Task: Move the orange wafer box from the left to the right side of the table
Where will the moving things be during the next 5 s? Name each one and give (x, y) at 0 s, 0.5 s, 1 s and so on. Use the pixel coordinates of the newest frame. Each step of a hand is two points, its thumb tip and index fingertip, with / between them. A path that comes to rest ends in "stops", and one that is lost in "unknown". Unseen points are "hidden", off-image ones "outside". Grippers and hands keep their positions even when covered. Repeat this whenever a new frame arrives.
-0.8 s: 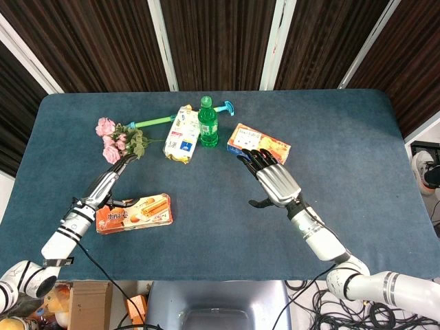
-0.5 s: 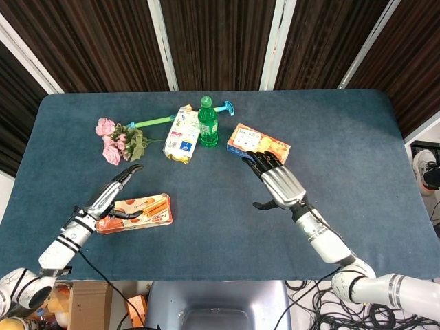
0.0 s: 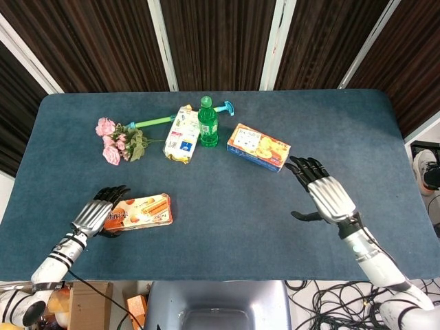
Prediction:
orange wafer box: (134, 214) (135, 212) (145, 208) (165, 203) (173, 204) (172, 205) (176, 201) (208, 195) (253, 202) (269, 205) (269, 206)
left robot hand: (120, 234)/(131, 189) (115, 234)/(123, 196) (120, 228)/(128, 196) (139, 221)/(149, 188) (146, 221)/(158, 187) (146, 222)/(158, 188) (145, 222)/(153, 182) (111, 221)/(111, 173) (79, 227)/(76, 179) (74, 237)/(71, 191) (57, 256)/(50, 213)
right robot hand: (291, 213)/(285, 164) (300, 220)/(292, 172) (285, 225)/(272, 177) (238, 225)/(221, 179) (208, 222)/(192, 179) (196, 222)/(182, 183) (198, 218)/(188, 183) (230, 213)/(219, 178) (272, 219)/(265, 186) (292, 227)/(285, 188) (342, 241)/(346, 196)

